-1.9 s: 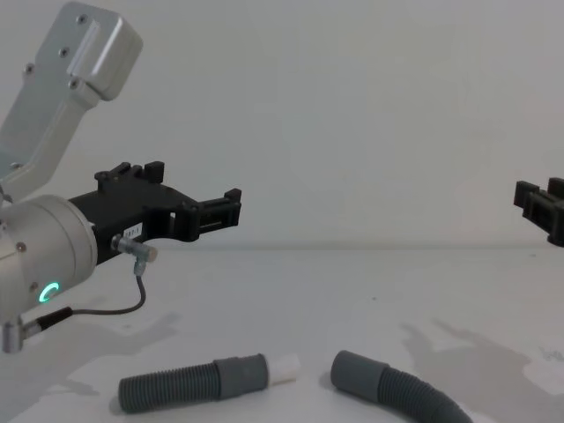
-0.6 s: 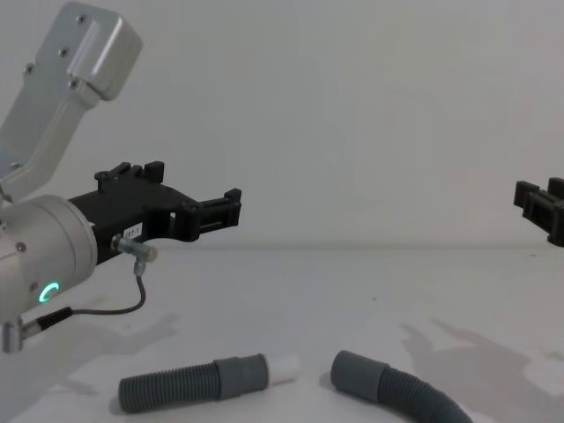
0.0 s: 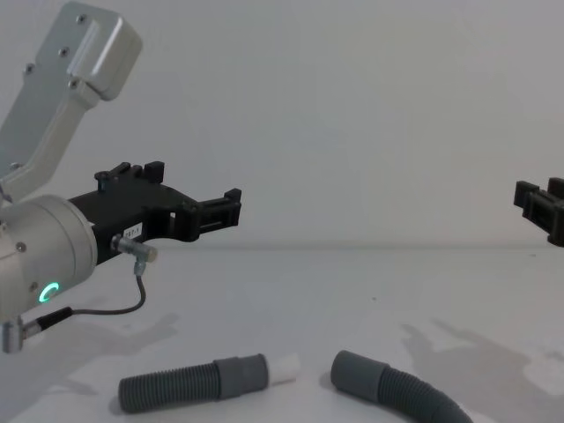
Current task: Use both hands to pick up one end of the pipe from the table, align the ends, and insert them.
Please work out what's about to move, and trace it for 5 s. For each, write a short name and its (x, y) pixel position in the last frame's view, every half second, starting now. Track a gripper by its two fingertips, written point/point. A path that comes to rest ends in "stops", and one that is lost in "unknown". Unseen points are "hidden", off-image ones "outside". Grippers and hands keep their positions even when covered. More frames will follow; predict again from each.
robot's left gripper: (161, 167)/(235, 196) (161, 167)/(235, 196) (161, 167)/(235, 196) (170, 165)/(242, 194) (189, 166)/(253, 197) (180, 195)/(232, 233) (167, 221)/(211, 263) (164, 258)/(203, 306) (165, 283)/(203, 335) (169, 299)/(206, 353) (163, 321)/(195, 379)
robot's right gripper: (522, 191)/(549, 187) (505, 193)/(562, 184) (494, 196)/outside (492, 198)/outside (501, 207)/outside (503, 230)/outside (483, 245)/(550, 225) (463, 263)/(530, 241) (451, 277)/(519, 254) (438, 296)/(505, 269) (424, 331)/(489, 300)

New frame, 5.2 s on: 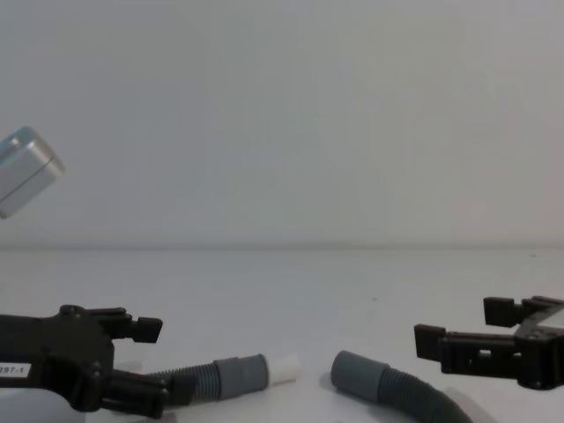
curved gray hose: (404, 392) (404, 392) (404, 392) (404, 392) (404, 392) (404, 392) (404, 392) (404, 392) (401, 397) (398, 403) (398, 403)
robot's left gripper: (161, 326)/(193, 385) (170, 329)/(203, 388) (177, 331)/(210, 390) (179, 332)/(212, 391) stops
robot's right gripper: (420, 341)/(486, 309) (405, 338)/(472, 307) (404, 353)/(470, 323) (400, 378)/(464, 346) (395, 396)/(458, 362) (385, 410)/(447, 373) outside/(444, 386) (382, 419)/(435, 386) (396, 409)/(420, 394) (401, 405)/(417, 395) (401, 405)/(417, 395)

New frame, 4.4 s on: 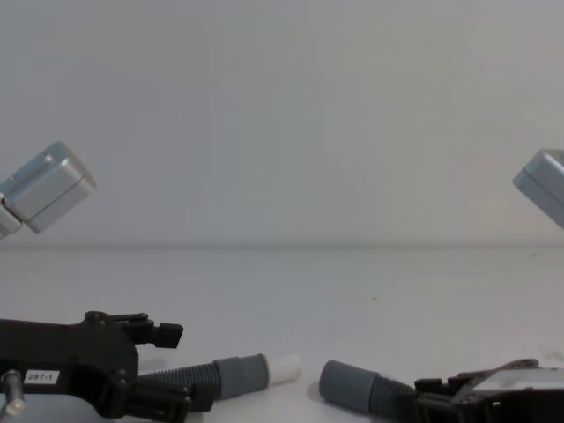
gray hose with white connector: (208, 382) (208, 382) (208, 382) (208, 382) (208, 382) (208, 382) (207, 379) (206, 374) (209, 365) (221, 322) (233, 280)
curved gray hose: (398, 403) (398, 403) (398, 403) (398, 403) (398, 403) (398, 403) (398, 403) (399, 402) (406, 392) (431, 353) (460, 313)
robot's left gripper: (181, 332)/(213, 392) (181, 332)/(212, 393) (175, 339)/(204, 399) (173, 341)/(201, 401) (174, 345)/(201, 405) (173, 349)/(200, 408) (180, 361)/(195, 396) (181, 369)/(190, 387) (184, 362)/(192, 381) (200, 314)/(208, 335) (213, 266)/(221, 290)
robot's right gripper: (401, 405)/(417, 395) (401, 405)/(417, 395) (401, 405)/(417, 395) (401, 405)/(417, 395) (401, 405)/(417, 395) (401, 406)/(417, 395) (401, 405)/(417, 395) (401, 405)/(417, 395) (407, 399)/(422, 388) (431, 358)/(446, 345) (456, 313)/(469, 294)

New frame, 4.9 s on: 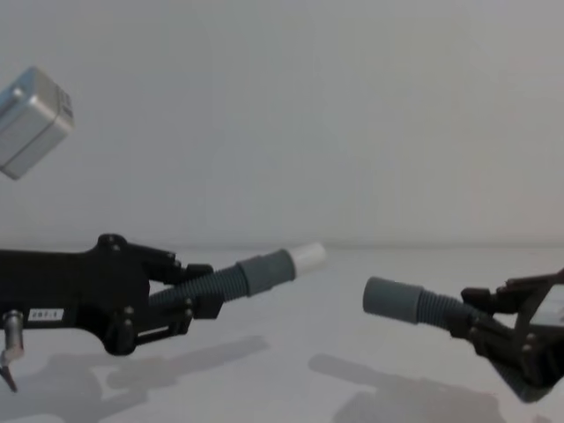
gray hose with white connector: (232, 283) (237, 266) (243, 250) (248, 234) stops
curved gray hose: (457, 316) (468, 298) (479, 279) (490, 261) (503, 230) (487, 209) (469, 209) (460, 208) (454, 200) (449, 201) (450, 197)
robot's left gripper: (211, 274)/(219, 298) (216, 241)/(223, 270) (217, 223)/(222, 256) stops
robot's right gripper: (451, 321)/(465, 303) (473, 295)/(484, 272) (479, 288)/(489, 263) (495, 274)/(505, 248) (519, 242)/(530, 215) (498, 220)/(508, 191) (478, 226)/(487, 196) (466, 224)/(474, 194) (459, 213)/(468, 183) (452, 214)/(460, 184) (453, 208)/(462, 179)

